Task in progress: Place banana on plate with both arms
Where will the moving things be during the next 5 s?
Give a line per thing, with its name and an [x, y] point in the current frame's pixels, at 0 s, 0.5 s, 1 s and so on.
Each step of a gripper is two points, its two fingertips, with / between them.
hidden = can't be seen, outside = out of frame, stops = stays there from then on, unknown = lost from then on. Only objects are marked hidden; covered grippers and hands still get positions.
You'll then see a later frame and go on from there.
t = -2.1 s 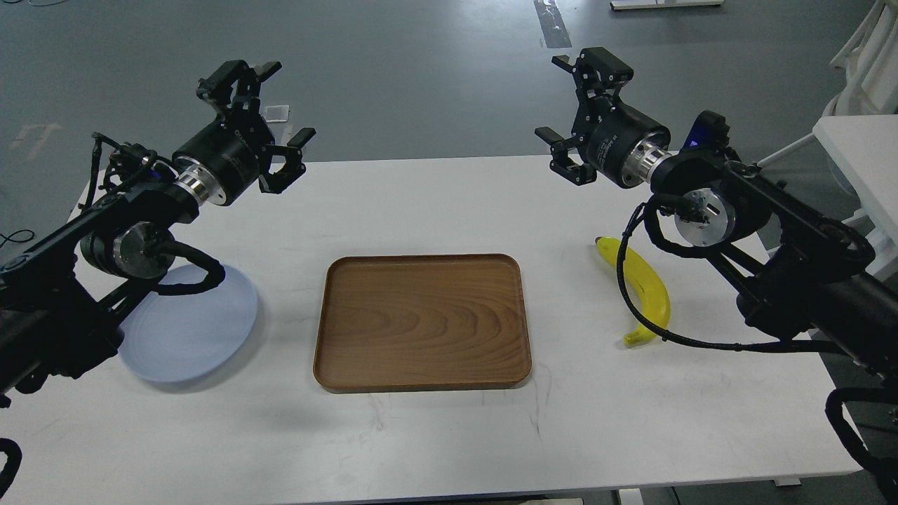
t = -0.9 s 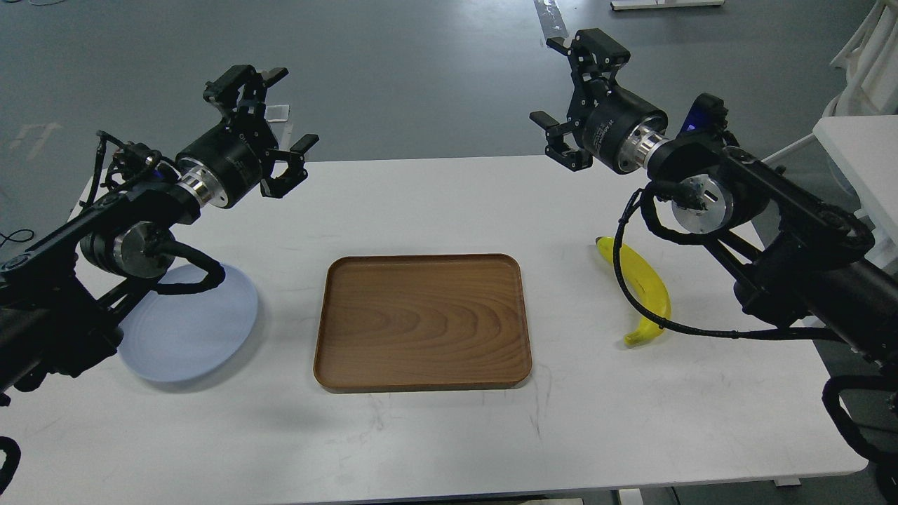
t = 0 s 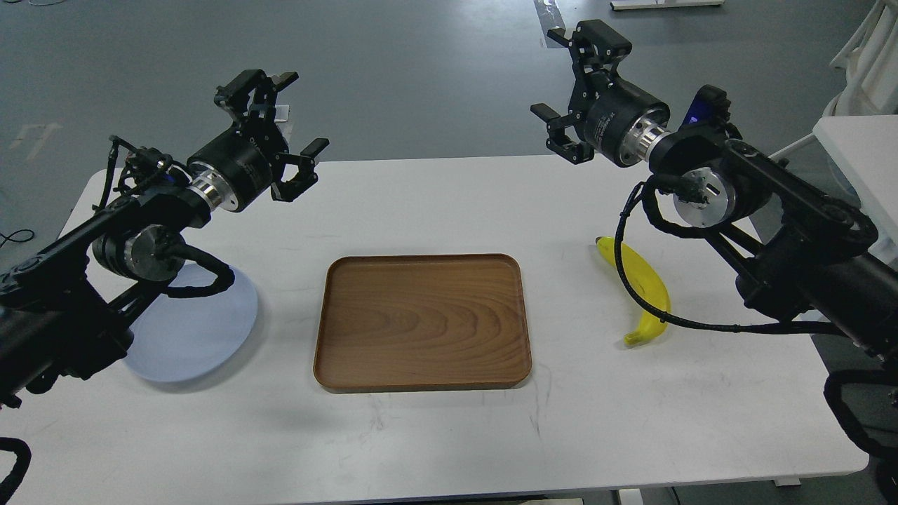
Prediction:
robot's left gripper: [288, 69]/[320, 130] [285, 68]/[318, 129] [297, 83]/[312, 141] [288, 116]/[260, 146] [242, 179]/[202, 196] [166, 209]/[124, 224] [159, 250]/[112, 260] [164, 278]/[116, 286] [160, 302]/[112, 310] [155, 304]/[106, 313] [165, 309]/[126, 316]
robot's right gripper: [553, 33]/[535, 102] [547, 38]/[530, 107] [550, 29]/[533, 99] [552, 15]/[534, 87] outside/[539, 56] outside/[540, 42] outside/[537, 14] stops

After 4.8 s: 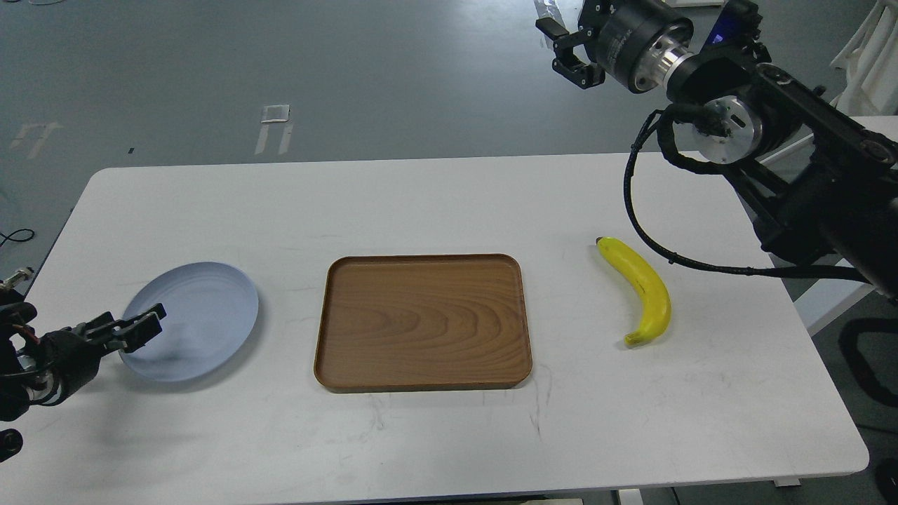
light blue plate: [188, 321] [195, 321] [199, 316] [220, 271] [332, 257] [428, 266] [440, 291] [437, 305] [431, 322] stops
robot's left gripper: [160, 305]/[118, 313] [154, 321]/[147, 322] [141, 309]/[141, 309] [163, 248]/[163, 248] [274, 211]/[274, 211] [375, 228]/[375, 228] [399, 253]/[399, 253] [397, 264]/[397, 264] [401, 281]/[370, 269] [394, 124]/[363, 141] [305, 0]/[326, 66]
robot's right gripper: outside/[541, 16] outside/[548, 14] outside/[548, 16] outside/[547, 17] outside/[545, 15] outside/[541, 4] outside/[546, 9] outside/[546, 9] outside/[546, 9] outside/[545, 17] [581, 49]/[613, 86]

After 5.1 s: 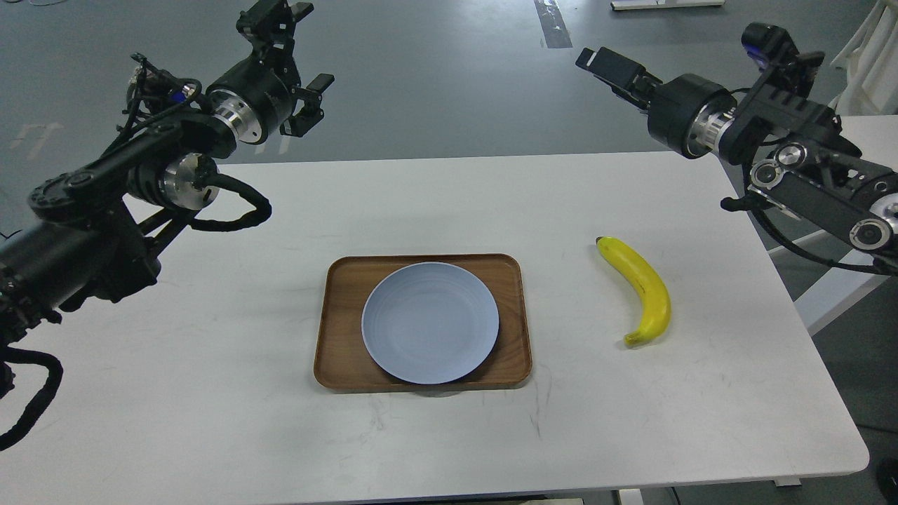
yellow banana: [643, 288] [643, 288] [643, 288] [641, 288] [640, 289] [589, 259] [526, 215] [462, 258] [471, 288] [455, 301] [448, 313]
robot's left gripper: [302, 1]/[327, 67] [313, 25]/[339, 89] [311, 36]/[338, 99] [317, 39]/[342, 102] [299, 39]/[326, 101] [306, 40]/[330, 102] [304, 39]/[328, 101] [288, 36]/[312, 98] [273, 42]/[300, 103] [273, 42]/[299, 103] [268, 32]/[298, 93]
robot's right gripper: [583, 67]/[622, 92] [596, 166]/[642, 164] [608, 238]/[652, 227] [631, 267]/[676, 256] [630, 290]/[637, 287] [627, 255]/[627, 255] [528, 199]/[528, 199] [453, 266]/[453, 266] [469, 283]/[469, 283] [452, 304]/[488, 270] [448, 207]/[491, 193]

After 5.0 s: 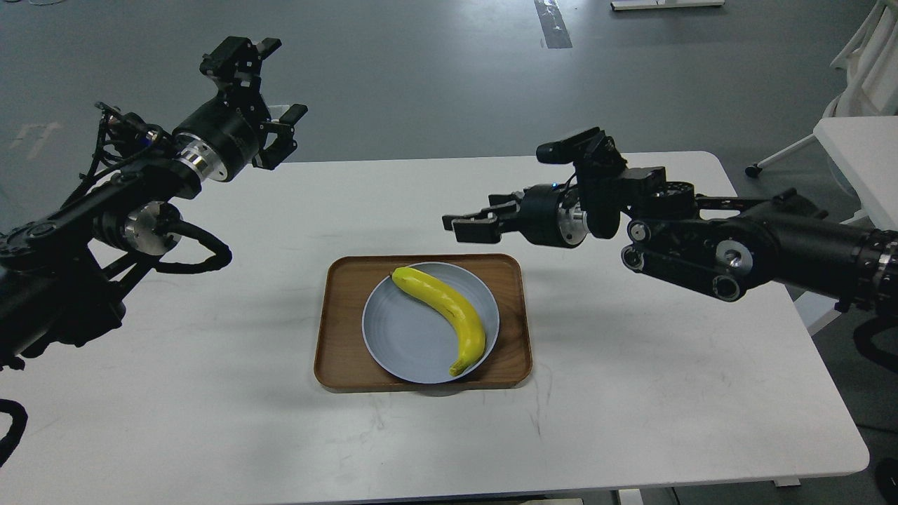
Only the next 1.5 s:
robot's left gripper: [268, 32]/[297, 93] [276, 47]/[306, 107] [285, 86]/[316, 144] [276, 85]/[309, 143]
robot's right gripper: [449, 200]/[492, 188] [547, 17]/[545, 83] [545, 39]/[536, 106] [537, 47]/[526, 115]

